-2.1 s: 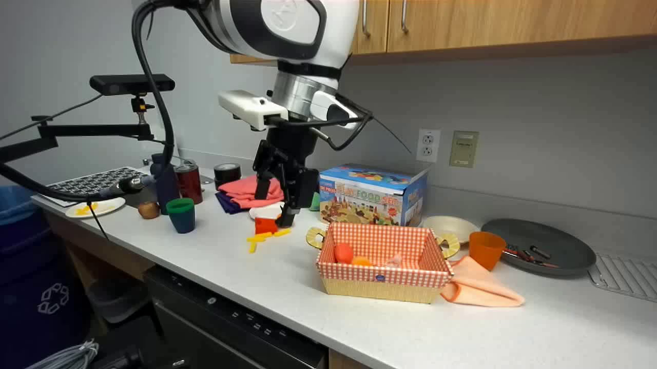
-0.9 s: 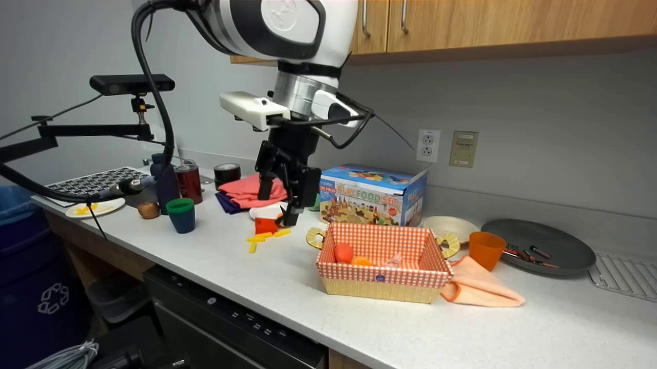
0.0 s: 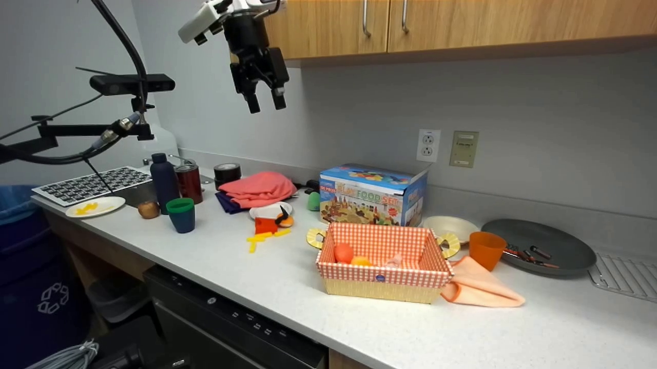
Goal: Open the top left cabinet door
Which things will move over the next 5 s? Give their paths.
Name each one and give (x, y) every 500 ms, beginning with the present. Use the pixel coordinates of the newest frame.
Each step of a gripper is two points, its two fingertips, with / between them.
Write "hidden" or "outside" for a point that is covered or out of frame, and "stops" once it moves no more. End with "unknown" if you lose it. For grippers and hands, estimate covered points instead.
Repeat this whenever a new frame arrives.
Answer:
gripper: (280, 108)/(257, 112) (287, 96)/(264, 100) (278, 49)/(255, 58) (285, 47)/(261, 53) outside/(291, 3) (329, 4)/(290, 8) outside outside (393, 3)/(348, 8) outside outside

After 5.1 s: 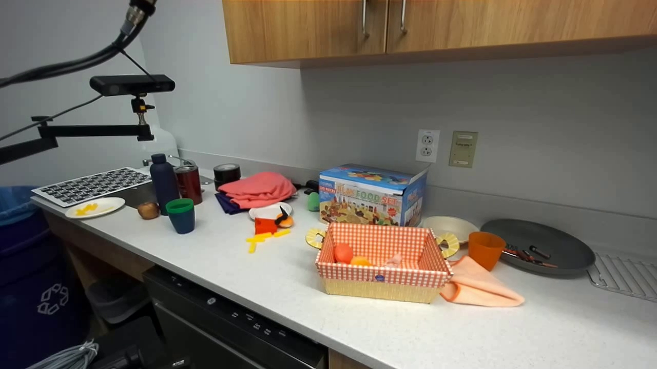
wooden cabinet door: (305, 29) (303, 29) (297, 29) (285, 28) (258, 26) (230, 25) (210, 25) (200, 25) stops
gripper: (364, 1)/outside outside outside outside outside outside outside outside outside outside (135, 33)/(104, 47)

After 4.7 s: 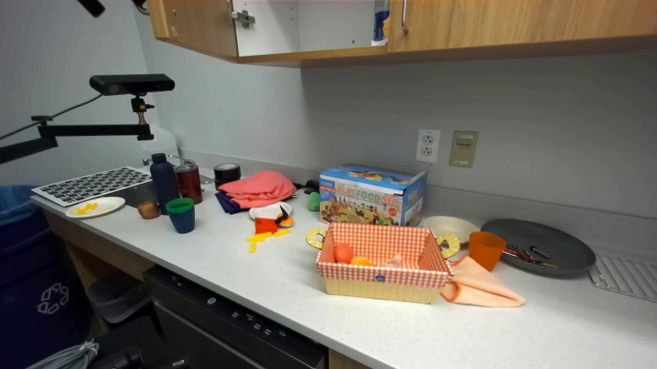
gripper: (142, 2)/(102, 11) (116, 58)/(90, 74) (73, 79)/(51, 95) (73, 81)/(51, 96) (46, 93)/(47, 107) (42, 95)/(52, 108) (42, 96)/(53, 109) outside (14, 18)/(36, 45) (116, 2)/(117, 26) outside/(240, 1)

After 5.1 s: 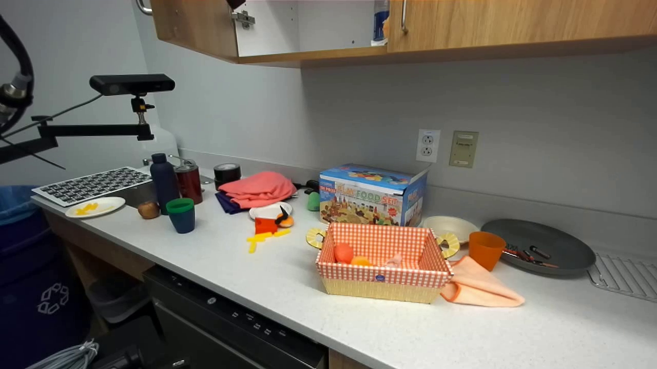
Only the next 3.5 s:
wooden cabinet door: (197, 25) (189, 25) (182, 25) (176, 25) (169, 26) stops
gripper: outside/(240, 6) outside outside outside outside outside outside outside

